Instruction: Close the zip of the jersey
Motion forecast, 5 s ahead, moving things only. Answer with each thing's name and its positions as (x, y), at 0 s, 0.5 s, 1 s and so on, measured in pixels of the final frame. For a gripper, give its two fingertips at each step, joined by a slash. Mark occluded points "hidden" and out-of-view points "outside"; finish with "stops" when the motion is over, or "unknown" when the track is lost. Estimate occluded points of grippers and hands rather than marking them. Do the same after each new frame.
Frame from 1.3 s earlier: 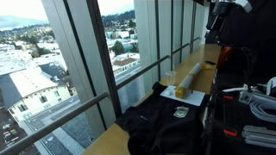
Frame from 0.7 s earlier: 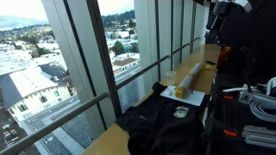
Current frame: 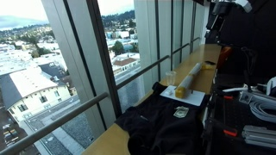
gripper: (212, 38)/(207, 38) (212, 38)/(207, 38) (212, 38)/(207, 38) (212, 38)/(207, 38) (210, 42)/(205, 42) (195, 54)/(191, 55) (177, 68)/(172, 71) (174, 80)/(168, 84) (176, 86)/(170, 91) (177, 92)/(170, 97) (177, 97)/(171, 102)

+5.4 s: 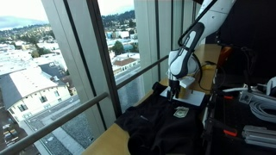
gripper: (177, 98)/(171, 104) (175, 101)/(172, 104) (174, 103)/(174, 103) (174, 103)/(174, 104) (174, 105)/(174, 105) (174, 106)/(174, 107) (173, 108)/(172, 109) (170, 109)/(170, 110) (169, 113)/(169, 113) (169, 113)/(169, 114) (169, 116)/(169, 117)

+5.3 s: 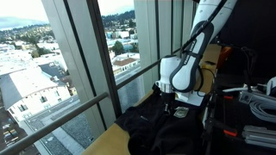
gripper: (168, 117)/(168, 118) (166, 119)/(166, 120) (163, 123)/(163, 123) (161, 126)/(160, 126) (157, 131)/(157, 132) (153, 136)/(153, 137) (153, 140)/(153, 142) (150, 146)/(150, 147) (150, 149)/(150, 150) (147, 148)/(147, 149) (146, 149)/(146, 150)

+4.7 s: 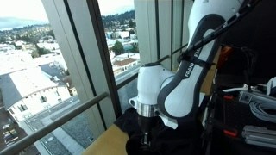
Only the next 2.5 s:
gripper: (146, 148)/(146, 149) (147, 150)/(146, 152) (147, 140)/(145, 151) (155, 113)/(152, 124) (164, 94)/(162, 101) (169, 83)/(168, 89)

